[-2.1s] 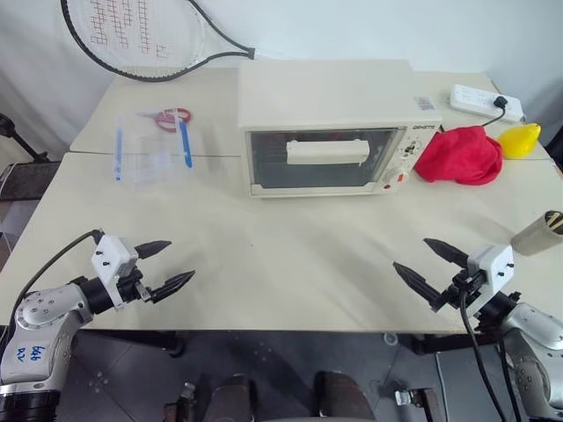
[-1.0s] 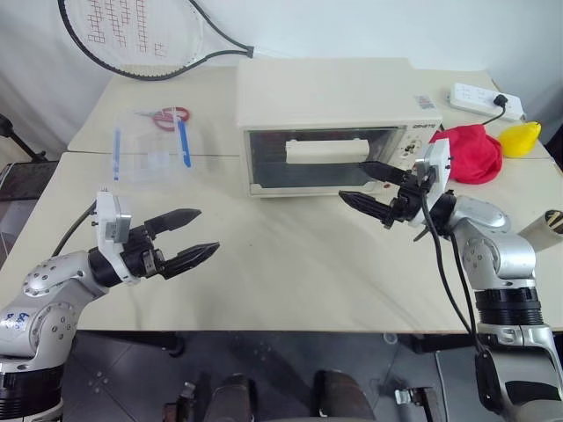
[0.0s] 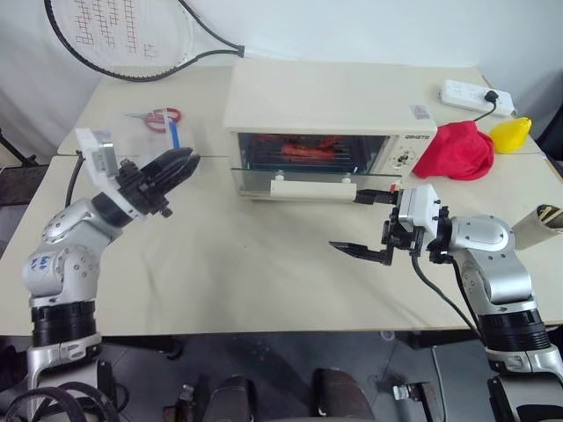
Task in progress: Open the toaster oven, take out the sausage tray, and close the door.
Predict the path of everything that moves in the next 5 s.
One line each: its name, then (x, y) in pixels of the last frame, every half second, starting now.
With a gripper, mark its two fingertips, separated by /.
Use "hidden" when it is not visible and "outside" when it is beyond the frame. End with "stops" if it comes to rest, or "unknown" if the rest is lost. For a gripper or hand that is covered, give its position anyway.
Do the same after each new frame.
glass toaster oven door: (311, 183) (313, 199) (313, 218) (309, 233) (306, 233) (302, 233) (302, 232) (301, 231) (298, 227) (304, 227) (308, 229)
metal baking tray: (304, 149) (312, 149) (317, 149) (315, 149) (309, 148) (302, 147) (302, 146) (303, 147) (302, 167) (310, 195) (318, 205)
red sausage: (276, 136) (284, 136) (290, 136) (287, 136) (282, 134) (275, 134) (275, 133) (275, 133) (274, 149) (282, 178) (287, 188)
red sausage: (308, 152) (315, 153) (320, 154) (318, 153) (312, 151) (305, 150) (305, 149) (305, 152) (305, 176) (316, 207) (325, 216)
red sausage: (331, 139) (338, 140) (343, 141) (341, 141) (336, 140) (327, 139) (326, 139) (328, 140) (334, 158) (346, 185) (353, 192)
left gripper: (193, 149)/(201, 156) (243, 172)/(246, 176) (274, 205)/(276, 208) (262, 228)/(266, 235) (221, 212)/(240, 236) (220, 204)/(241, 228) (227, 178)/(245, 206) (249, 147)/(260, 177) (257, 148)/(268, 174) (252, 150)/(264, 175) (245, 171)/(252, 191)
right gripper: (351, 195)/(329, 243) (366, 216)/(346, 259) (386, 226)/(365, 265) (391, 203)/(365, 238) (331, 152)/(315, 164) (309, 157)/(308, 163) (307, 157)/(306, 162) (307, 160)/(306, 164) (306, 185)/(306, 189) (317, 216)/(318, 221) (326, 226)/(327, 231)

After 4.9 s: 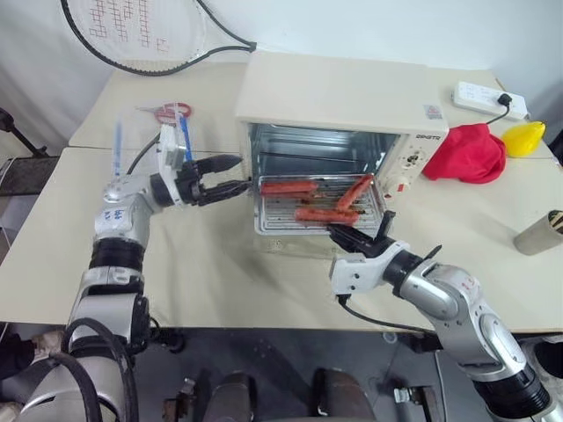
glass toaster oven door: (308, 229) (309, 229) (309, 229) (309, 229) (310, 230) (311, 231) (311, 231) (316, 203) (330, 166) stops
metal baking tray: (318, 205) (314, 206) (310, 212) (305, 219) (291, 219) (207, 238) (150, 235) (148, 227) (173, 230) (258, 246) (321, 244)
red sausage: (289, 187) (279, 191) (277, 207) (274, 224) (261, 229) (186, 254) (137, 261) (135, 256) (153, 259) (216, 260) (287, 241)
red sausage: (326, 215) (322, 218) (318, 226) (314, 234) (300, 231) (226, 242) (176, 242) (174, 238) (194, 249) (247, 280) (305, 263)
red sausage: (355, 193) (348, 189) (344, 196) (340, 202) (319, 193) (233, 207) (180, 207) (181, 201) (209, 211) (286, 253) (340, 251)
left gripper: (242, 159)/(252, 184) (255, 219)/(253, 222) (258, 225)/(256, 229) (260, 231)/(259, 236) (250, 239)/(248, 244) (177, 271)/(178, 276) (134, 277)/(137, 281) (133, 271)/(136, 276) (149, 273)/(151, 279) (208, 267)/(207, 273) (276, 247)/(274, 251)
right gripper: (327, 226)/(328, 230) (323, 228)/(325, 233) (320, 235)/(322, 240) (318, 242)/(320, 248) (336, 218)/(326, 263) (391, 240)/(384, 256) (372, 251)/(370, 256) (366, 220)/(366, 224) (382, 186)/(378, 193) (442, 251)/(421, 290) (473, 280)/(441, 319)

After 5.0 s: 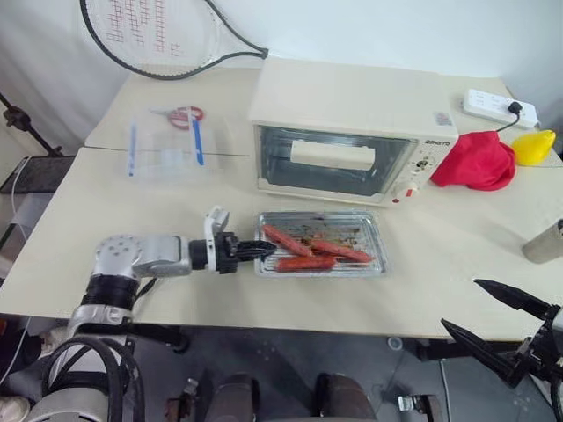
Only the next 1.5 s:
metal baking tray: (321, 244) (339, 259) (339, 261) (332, 259)
red sausage: (287, 241) (329, 239) (329, 241) (322, 239)
red sausage: (305, 263) (328, 256) (329, 254) (322, 252)
red sausage: (340, 251) (367, 246) (367, 249) (361, 247)
left gripper: (276, 247)/(274, 251) (301, 252)/(299, 256) (267, 241)/(269, 255) (204, 222)/(212, 255)

